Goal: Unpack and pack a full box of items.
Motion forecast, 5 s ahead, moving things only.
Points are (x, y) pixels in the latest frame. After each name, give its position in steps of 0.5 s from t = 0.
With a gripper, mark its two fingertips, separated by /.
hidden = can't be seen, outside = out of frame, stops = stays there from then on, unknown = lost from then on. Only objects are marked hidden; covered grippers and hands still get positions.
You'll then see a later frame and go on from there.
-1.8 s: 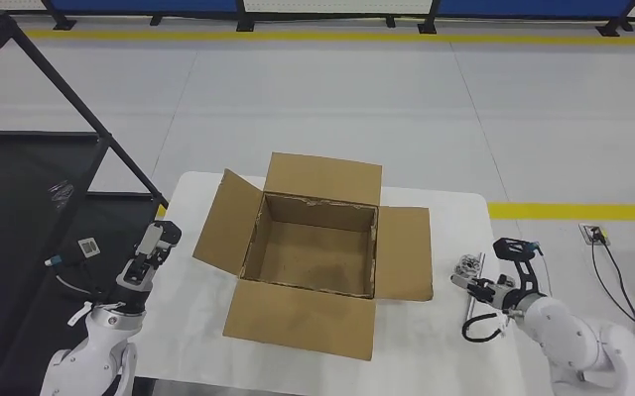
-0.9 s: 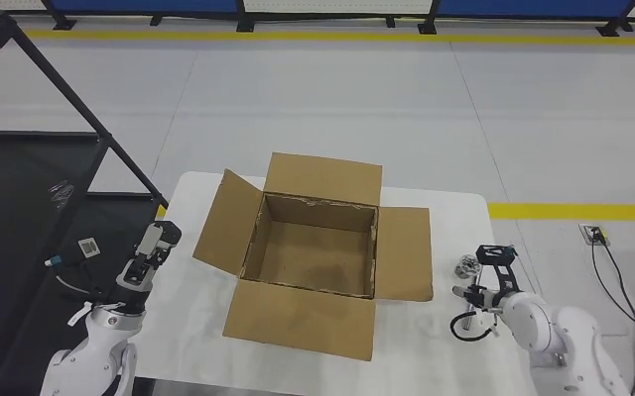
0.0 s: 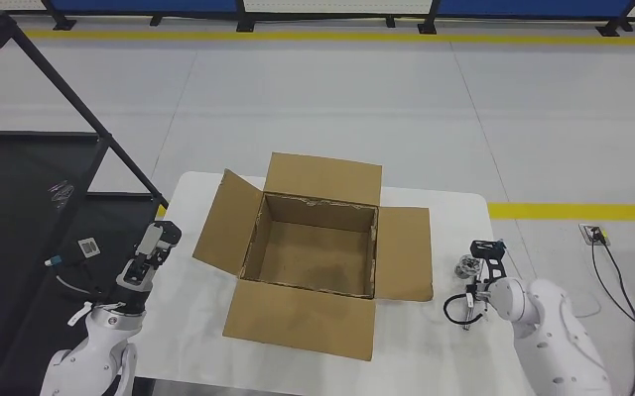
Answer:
metal rod: (474, 291) (478, 290) (481, 289) (472, 260) (459, 224) (349, 210) (320, 236) hidden hidden hidden hidden
robot's left gripper: (168, 223)/(154, 228) (168, 223)/(154, 228) (168, 223)/(154, 228) (168, 223)/(154, 228) (162, 224)/(146, 227) (129, 232)/(105, 234) (124, 234)/(99, 236) stops
robot's right gripper: (464, 287)/(488, 290) (464, 288)/(485, 291) (476, 287)/(478, 288) (502, 258)/(504, 259) (456, 222)/(458, 222) (347, 207)/(349, 206) (301, 224)/(302, 222) (309, 241)/(310, 240) (319, 256)/(320, 254) (317, 264)/(328, 251) (307, 257)/(322, 241)

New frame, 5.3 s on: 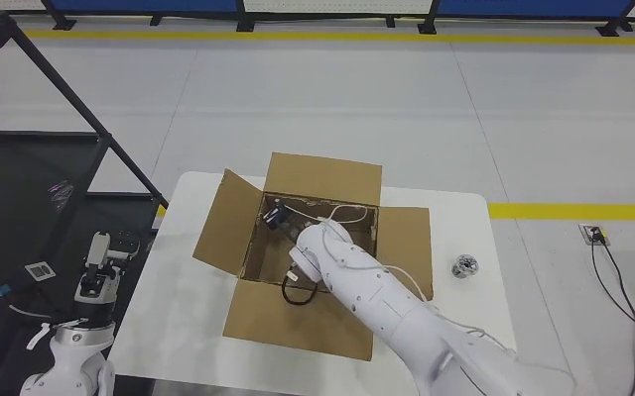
round metal part: (465, 266) (465, 266) (465, 266) (465, 266) (465, 266) (462, 249) (458, 231) (456, 221) hidden hidden hidden
robot's right gripper: (296, 245)/(312, 230) (329, 247)/(351, 232) (438, 232)/(501, 233) (450, 254)/(508, 259) (443, 261)/(496, 267) (444, 264)/(480, 268) (464, 231)/(486, 236) (411, 218)/(436, 215) (310, 236)/(331, 224) (286, 261)/(304, 248) (291, 263)/(308, 252)

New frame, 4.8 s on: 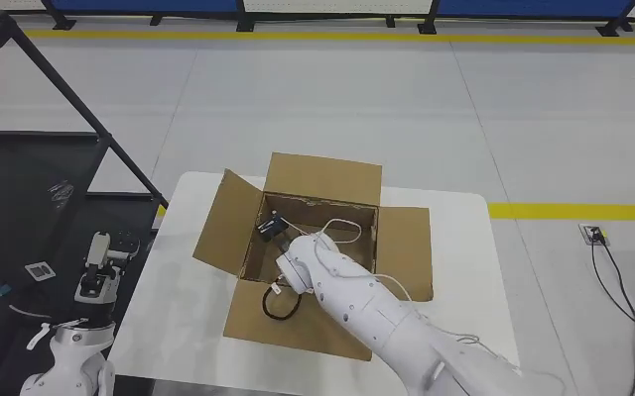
robot's left gripper: (124, 234)/(99, 236) (124, 234)/(99, 236) (124, 234)/(99, 236) (125, 234)/(101, 236) (164, 241)/(157, 239) (166, 242)/(161, 239) (197, 247)/(203, 247) (237, 247)/(251, 258) (268, 253)/(289, 264) (270, 256)/(291, 267) (266, 253)/(286, 256)
robot's right gripper: (288, 263)/(306, 251) (292, 264)/(312, 250) (286, 261)/(312, 245) (273, 259)/(316, 233) (250, 250)/(299, 226) (254, 250)/(302, 227) (268, 228)/(313, 215) (358, 223)/(387, 220) (427, 226)/(438, 239) (418, 231)/(415, 237) (364, 223)/(366, 226)

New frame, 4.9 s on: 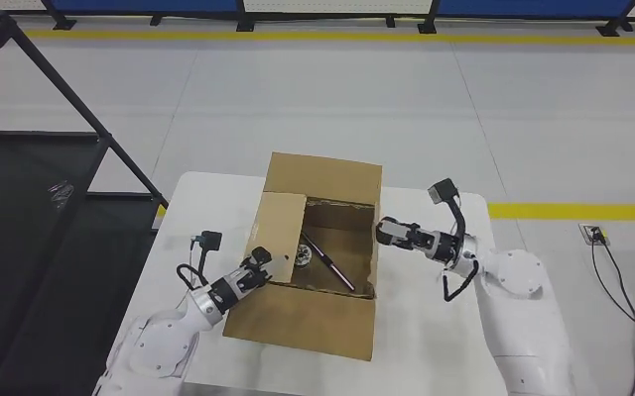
robot's left gripper: (266, 253)/(286, 258) (268, 254)/(289, 257) (267, 253)/(288, 256) (255, 244)/(272, 249) (238, 244)/(252, 253) (239, 244)/(253, 253) (239, 244)/(253, 253) (239, 244)/(253, 253) (239, 244)/(253, 254) (233, 240)/(246, 250) (205, 272)/(207, 275)
robot's right gripper: (382, 225)/(378, 227) (327, 225)/(346, 228) (320, 227)/(346, 231) (320, 227)/(346, 231) (320, 227)/(346, 231) (320, 227)/(346, 231) (320, 227)/(346, 231) (320, 227)/(346, 231) (320, 227)/(346, 231) (324, 227)/(347, 225) (352, 191)/(372, 192)

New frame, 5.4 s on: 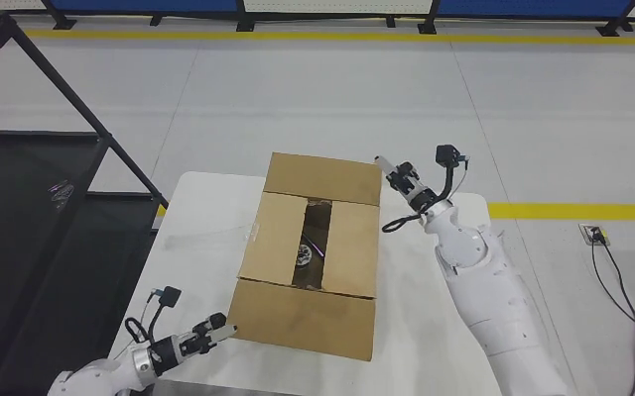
robot's left gripper: (226, 321)/(234, 328) (244, 327)/(242, 340) (249, 320)/(244, 336) (255, 301)/(245, 315) (258, 267)/(250, 271) (274, 258)/(283, 258) (282, 254)/(296, 251) (275, 246)/(286, 243) (209, 246)/(209, 234) (202, 250)/(200, 231) (209, 264)/(204, 231)
robot's right gripper: (376, 158)/(399, 169) (372, 164)/(395, 181) (376, 163)/(383, 186) (396, 154)/(385, 178) (391, 166)/(376, 187) (371, 173)/(367, 202) (357, 185)/(358, 218) (350, 215)/(355, 240) (351, 220)/(357, 244) stops

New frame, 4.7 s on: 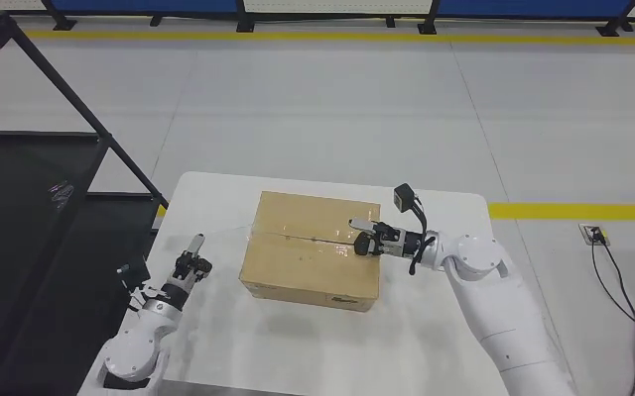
clear tape strip: (209, 238) (210, 236) (211, 231) (212, 221) (214, 213) (225, 210) (239, 209) (251, 211) (259, 210) (270, 212) (281, 217)
robot's left gripper: (202, 262)/(200, 234) (215, 255)/(208, 221) (215, 236)/(199, 202) (193, 208)/(169, 180) (191, 192)/(169, 167) (202, 182)/(188, 160) (238, 181)/(237, 162) (265, 187)/(275, 170) (282, 190)/(295, 175) (298, 193)/(314, 182) (314, 202)/(335, 194)
robot's right gripper: (351, 220)/(357, 244) (351, 220)/(357, 244) (351, 220)/(357, 244) (351, 220)/(357, 244) (351, 220)/(357, 244) (351, 220)/(357, 244) (351, 220)/(357, 244) (353, 218)/(357, 241) (359, 220)/(361, 242) (365, 220)/(365, 242) (374, 219)/(371, 241)

